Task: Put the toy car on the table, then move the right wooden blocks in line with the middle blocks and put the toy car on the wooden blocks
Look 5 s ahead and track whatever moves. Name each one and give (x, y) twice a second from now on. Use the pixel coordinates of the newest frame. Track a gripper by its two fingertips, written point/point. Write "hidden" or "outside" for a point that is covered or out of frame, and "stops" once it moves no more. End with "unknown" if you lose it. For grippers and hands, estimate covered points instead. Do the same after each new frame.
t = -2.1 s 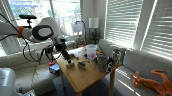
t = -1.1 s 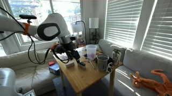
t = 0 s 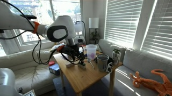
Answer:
dark green toy car: (82, 63) (82, 63) (82, 63) (82, 63) (82, 63) (82, 63) (82, 63) (82, 62) (82, 66) (83, 73) (84, 73)
gripper: (83, 63)/(75, 61) (82, 64)/(75, 61) (83, 65)/(76, 62) (84, 64)/(77, 61) (85, 65)/(78, 61) (85, 65)/(78, 62) (85, 65)/(79, 62) (85, 65)/(79, 62) (85, 71)/(79, 68) (87, 75)/(80, 72) (87, 70)/(80, 66)

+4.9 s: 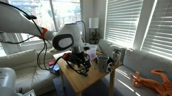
light wooden blocks: (81, 66) (81, 66) (81, 66) (81, 66) (81, 66) (81, 65) (80, 65) (80, 66) (79, 66) (77, 66) (76, 67)
gripper: (88, 71)/(80, 67) (83, 66)/(79, 61) (81, 66)/(79, 60) (82, 67)/(81, 61) (82, 67)/(82, 64) (82, 67)/(82, 65) (81, 67)/(82, 63) (81, 67)/(81, 65) (80, 68)/(79, 66) (76, 68)/(75, 67) (76, 69)/(74, 67)

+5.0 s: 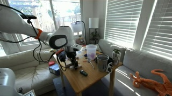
gripper: (76, 69)/(74, 67) (79, 68)/(76, 64) (78, 67)/(77, 66) (79, 66)/(78, 64) (80, 65)/(79, 64) (81, 66)/(80, 64) (81, 66)/(80, 64) (81, 67)/(79, 64) (80, 67)/(79, 66) (78, 68)/(76, 66) (76, 68)/(75, 66)

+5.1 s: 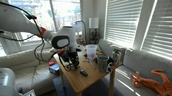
gripper: (76, 68)/(75, 66) (78, 68)/(75, 65) (78, 67)/(76, 66) (79, 66)/(77, 65) (79, 66)/(78, 65) (80, 66)/(78, 64) (80, 66)/(79, 64) (80, 66)/(79, 64) (81, 66)/(78, 63) (80, 66)/(79, 64) (80, 66)/(79, 65)

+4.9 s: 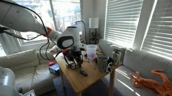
gripper: (80, 66)/(79, 65) (79, 66)/(78, 65) (77, 67)/(76, 65) (77, 67)/(76, 65) (76, 67)/(75, 66) (76, 68)/(74, 66) (76, 69)/(74, 66) (77, 69)/(75, 65) (79, 68)/(75, 62) (80, 70)/(78, 63) (80, 76)/(80, 67)

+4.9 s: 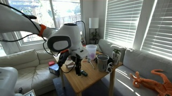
dark green toy car: (84, 73) (84, 73) (84, 74) (84, 74) (84, 73) (80, 71) (76, 69) (72, 67) (71, 64) (70, 63) (70, 63)
gripper: (80, 75)/(80, 67) (81, 76)/(82, 70) (83, 76)/(84, 70) (83, 77)/(85, 69) (84, 75)/(85, 72) (77, 71)/(78, 69) (75, 71)/(76, 68) (71, 68)/(73, 66) (69, 65)/(71, 63) (68, 64)/(71, 63) (69, 64)/(71, 62)

